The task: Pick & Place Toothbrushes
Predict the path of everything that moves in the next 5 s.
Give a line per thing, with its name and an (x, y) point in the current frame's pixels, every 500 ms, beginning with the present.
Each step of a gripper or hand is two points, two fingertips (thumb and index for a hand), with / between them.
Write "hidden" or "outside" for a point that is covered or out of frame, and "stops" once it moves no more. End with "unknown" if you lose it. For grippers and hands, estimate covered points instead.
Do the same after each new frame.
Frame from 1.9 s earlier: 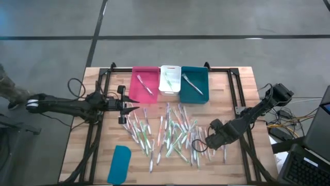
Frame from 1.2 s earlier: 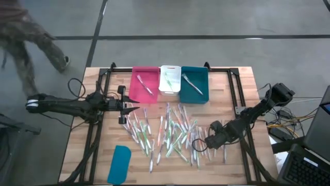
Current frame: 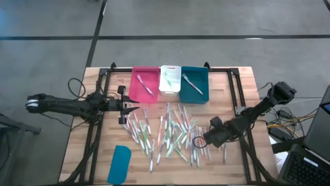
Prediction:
orange toothbrush: (214, 135) (210, 122) (203, 103) (196, 87) (193, 83) stops
robot's right gripper: (211, 133)/(211, 132) (206, 120)/(206, 120) (202, 103)/(202, 102) (193, 82)/(193, 82) (191, 82)/(191, 81) (192, 83)/(192, 83) (190, 82)/(191, 82) (189, 83)/(191, 81) (191, 81)/(194, 79) (193, 77)/(195, 76) (199, 84)/(199, 84)

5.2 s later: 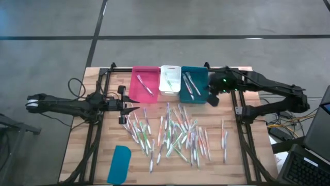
green toothbrush: (145, 136) (145, 136) (145, 136) (145, 136) (145, 136) (146, 136) (146, 136) (149, 130) (152, 124) (156, 118) (162, 99)
robot's left gripper: (140, 102)/(140, 107) (140, 102)/(140, 107) (145, 104)/(145, 108) (146, 123)/(145, 125) (148, 133)/(146, 136) (148, 137)/(144, 140) (147, 137)/(144, 141) (147, 139)/(146, 140) (146, 138)/(146, 138) (157, 120)/(157, 120) (170, 98)/(170, 98)
robot's right gripper: (204, 89)/(204, 89) (213, 98)/(213, 98) stops

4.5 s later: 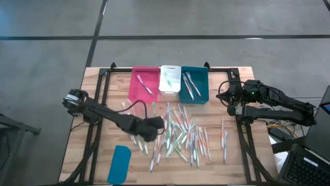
green toothbrush: (156, 118) (162, 99) (168, 80) (169, 74) (167, 80) stops
hand on the left: outside outside (146, 185)/(143, 181) (154, 184)/(158, 177) (157, 183)/(162, 175) (157, 184)/(162, 176) (155, 184)/(159, 176) (155, 184)/(158, 175) (156, 184)/(160, 176) outside outside
robot's left gripper: (157, 120)/(157, 120) (170, 98)/(170, 98) (168, 79)/(168, 79) (169, 75)/(169, 75) (168, 80)/(168, 81) (168, 82)/(167, 83) (168, 76)/(166, 78) (165, 77)/(163, 79) (168, 77)/(166, 79) (162, 76)/(160, 78) (151, 84)/(150, 87)

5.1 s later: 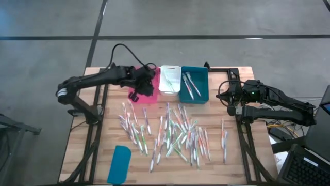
purple toothbrush: (147, 121) (147, 121) (147, 121) (147, 121) (148, 122) (149, 122) (149, 122) (150, 117) (152, 104) (153, 89) (151, 80)
robot's left gripper: (149, 86)/(147, 89) (139, 100)/(137, 102) (145, 111)/(143, 113) (148, 116)/(145, 117) (148, 119)/(146, 120) (149, 122)/(147, 123) (151, 123)/(151, 123) (151, 116)/(151, 116) (152, 108)/(152, 108) (151, 89)/(151, 89) (150, 74)/(150, 74)

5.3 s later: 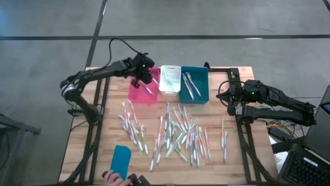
purple toothbrush: (150, 75) (147, 79) (146, 83) stops
robot's left gripper: (149, 75)/(149, 75) (145, 80)/(145, 80) (144, 83)/(144, 83) (145, 83)/(145, 84) (146, 81)/(144, 84) (149, 79)/(148, 82) (153, 86)/(153, 89) (161, 95)/(162, 98) stops
robot's right gripper: (216, 97)/(216, 97) (216, 97)/(216, 97) (216, 97)/(216, 97) (216, 97)/(216, 97) (216, 97)/(216, 97) (216, 97)/(216, 97) (216, 97)/(216, 97) (211, 89)/(211, 89) (194, 82)/(194, 82) (183, 103)/(183, 103) (196, 119)/(196, 119)

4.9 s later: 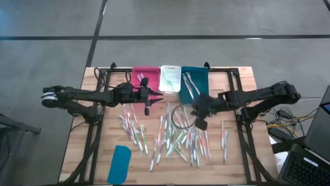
orange toothbrush: (222, 134) (222, 134) (222, 134) (222, 134) (222, 134) (222, 133) (220, 131) (218, 128) (212, 120) (205, 105) (199, 94)
purple toothbrush: (225, 147) (225, 147) (225, 147) (225, 147) (225, 147) (227, 144) (231, 142) stops
robot's right gripper: (192, 114)/(192, 114) (210, 127)/(210, 127) (221, 130)/(222, 129) (221, 132)/(226, 130) (218, 134)/(224, 131) (218, 131)/(220, 129) (218, 130)/(219, 130) (215, 130)/(216, 129) (211, 120)/(211, 120) (204, 104)/(205, 104) (195, 88)/(195, 88)

